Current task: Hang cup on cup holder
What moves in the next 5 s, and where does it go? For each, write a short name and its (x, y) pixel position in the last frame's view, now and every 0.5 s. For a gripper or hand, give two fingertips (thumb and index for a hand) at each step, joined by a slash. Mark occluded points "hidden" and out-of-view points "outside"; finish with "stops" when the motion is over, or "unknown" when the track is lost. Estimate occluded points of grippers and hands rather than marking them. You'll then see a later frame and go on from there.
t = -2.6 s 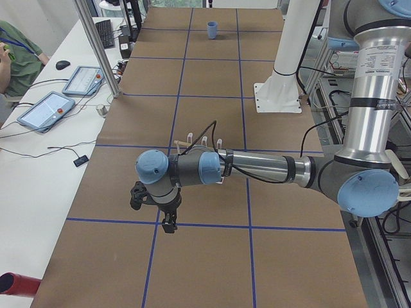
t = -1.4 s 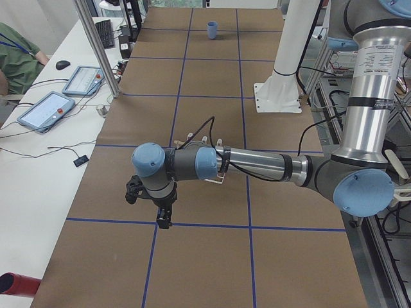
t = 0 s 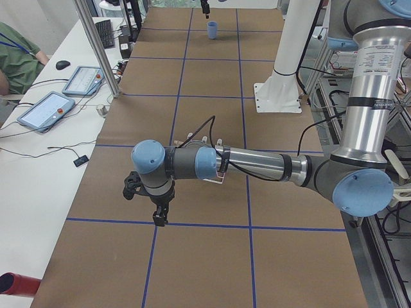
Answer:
light blue cup: (212, 30) (212, 30) (212, 30) (212, 30) (212, 30) (212, 30) (208, 26) (202, 21) (197, 15) (192, 10) (197, 8)
robot's left gripper: (165, 222)/(172, 198) (164, 221)/(171, 197) (164, 219)/(171, 196) (164, 220)/(171, 196) (164, 219)/(171, 196) (164, 218)/(170, 194) (163, 215)/(170, 192) (147, 203)/(155, 180) (132, 166)/(139, 145) (146, 125)/(147, 102) (172, 85)/(168, 64)
robot's right gripper: (208, 20)/(205, 15) (211, 22)/(208, 17) (212, 24)/(209, 19) (213, 26)/(210, 21) (213, 27)/(211, 23) (212, 27)/(212, 26) (209, 23)/(209, 23) (199, 16)/(199, 16) (191, 11)/(191, 11) (193, 9)/(193, 10) (199, 7)/(199, 8)

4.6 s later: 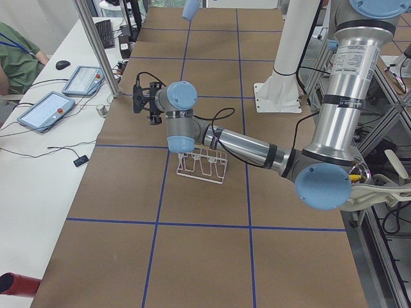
light blue cup: (191, 9) (198, 8) (205, 6) (211, 7) (218, 7) (221, 8) (221, 9) (220, 10) stops
green-handled reacher stick: hidden hidden hidden hidden hidden hidden hidden (44, 44) (29, 50) (9, 59) hidden
human hand on the left: outside outside outside outside outside outside outside (26, 65)/(30, 69) (20, 64)/(22, 65) (12, 64)/(11, 59) outside
robot's left gripper: (150, 116)/(150, 94) (178, 79)/(174, 59) (198, 51)/(195, 30) (211, 27)/(208, 7) (215, 25)/(211, 5) (221, 25)/(217, 6) (223, 23)/(219, 4) (226, 24)/(221, 5) (226, 23)/(222, 4) (226, 23)/(222, 4) (227, 18)/(223, 5)
robot's right gripper: (193, 9)/(193, 9) (200, 7)/(200, 7) (208, 7)/(208, 8) (214, 10)/(214, 11) (220, 11)/(220, 12) (222, 12)/(222, 13) (223, 13)/(223, 14) (223, 14)/(223, 15) (224, 15)/(224, 16) (225, 15)/(225, 16) (226, 13)/(226, 19)

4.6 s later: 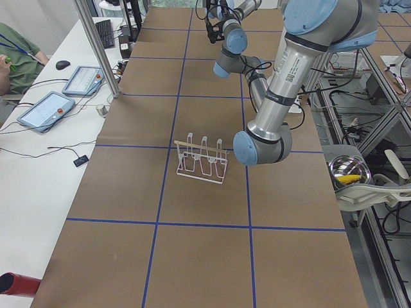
light blue cup: (219, 11) (218, 12) (214, 15) (208, 20) (203, 25) (198, 37) (193, 53) (188, 70) (182, 81) (179, 93) (180, 107)
green-handled reacher stick: (5, 60) hidden hidden hidden hidden hidden hidden (20, 31) (19, 42) (18, 49) (19, 50)
human hand on the left: (10, 64)/(8, 58) outside outside outside outside outside outside (23, 64)/(29, 66) (16, 55)/(23, 58) (11, 49)/(19, 52) (11, 49)/(19, 52)
robot's left gripper: (226, 22)/(222, 4) (228, 18)/(224, 4) (227, 19)/(223, 5) (218, 23)/(215, 9) (207, 32)/(205, 17) (201, 44)/(200, 30) (194, 58)/(195, 45) (189, 73)/(190, 61) (182, 83)/(185, 73) (176, 93)/(180, 84) (175, 105)/(179, 97)
robot's right gripper: (226, 15)/(226, 16) (226, 13)/(226, 20) (225, 7)/(225, 25) (213, 7)/(213, 23) (188, 9)/(186, 19) (181, 13)/(181, 16) (185, 17)/(184, 15) (193, 21)/(191, 16) (199, 21)/(197, 16) (202, 19)/(201, 13) (202, 15)/(202, 9)

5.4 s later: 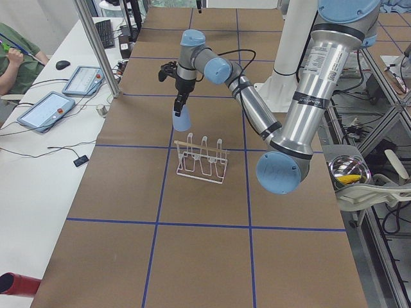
light blue cup: (181, 118) (183, 121) (185, 123) (186, 126) (187, 128) (189, 130) (189, 135) (189, 140) (190, 144) stops
green-handled reacher stick: (19, 50) (19, 49) (19, 49) (19, 49) (19, 49) (18, 48) (21, 44) (26, 40) (29, 37) (29, 34) (29, 31)
human hand on the left: (12, 49)/(19, 52) (11, 48)/(19, 50) (11, 48)/(18, 50) (10, 48)/(17, 51) (10, 48)/(17, 51) (11, 51)/(19, 53) (17, 53)/(24, 56) (23, 55)/(29, 58) (28, 57)/(33, 60) (28, 59)/(33, 62) (27, 62)/(33, 64)
robot's left gripper: (178, 116)/(182, 108) (180, 120)/(185, 111) (181, 122)/(185, 113) (182, 124)/(186, 115) (183, 126)/(188, 118) (185, 129)/(189, 120) (184, 131)/(188, 123) (184, 134)/(189, 125) (183, 136)/(190, 124) (182, 133)/(189, 121) (168, 147)/(175, 134)

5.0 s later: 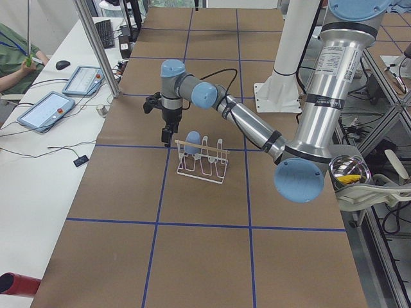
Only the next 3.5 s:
green-handled reacher stick: (29, 31) (33, 45) (36, 57) (25, 41) (24, 36) (34, 40) (44, 45) (48, 44)
robot's left gripper: (168, 147)/(175, 134) (148, 184)/(157, 167) (144, 214)/(155, 193) (150, 229)/(159, 207) (156, 225)/(162, 202) (159, 222)/(165, 199) stops

